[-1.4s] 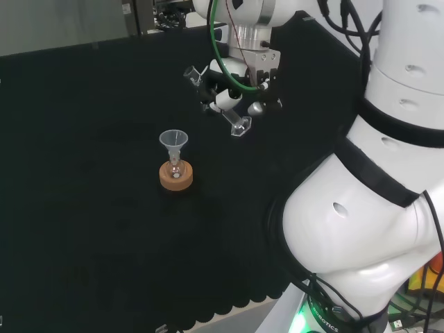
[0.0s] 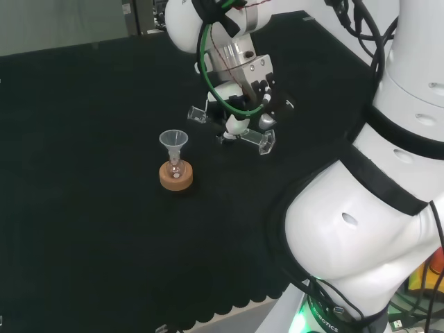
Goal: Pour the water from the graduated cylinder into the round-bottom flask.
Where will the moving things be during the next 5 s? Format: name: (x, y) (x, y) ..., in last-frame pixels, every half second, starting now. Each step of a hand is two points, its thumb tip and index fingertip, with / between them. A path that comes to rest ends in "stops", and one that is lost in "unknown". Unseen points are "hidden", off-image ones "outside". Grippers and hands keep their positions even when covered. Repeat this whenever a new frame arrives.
clear graduated cylinder: (230, 128) (225, 129) (224, 131) (225, 131) (224, 131) (223, 129) (223, 127) (223, 126) stops
five-fingered robot hand: (221, 139)/(214, 123) (218, 141)/(210, 126) (219, 143)/(207, 128) (219, 143)/(207, 129) (218, 142)/(206, 129) (218, 141)/(205, 128) (218, 139)/(205, 127) stops

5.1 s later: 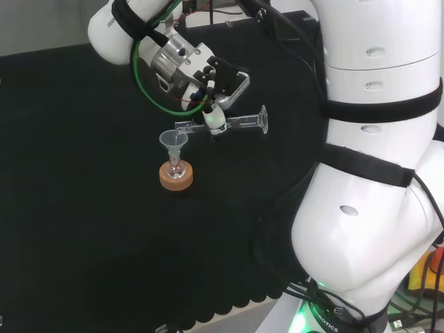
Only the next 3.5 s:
clear graduated cylinder: (221, 123) (221, 123) (221, 123) (221, 123) (221, 124) (216, 126) (214, 119) (214, 114)
five-fingered robot hand: (216, 137)/(202, 126) (217, 137)/(202, 125) (217, 137)/(202, 125) (217, 138)/(202, 126) (216, 138)/(201, 126) (212, 139)/(198, 127) (210, 133)/(197, 119) (207, 126)/(198, 110)

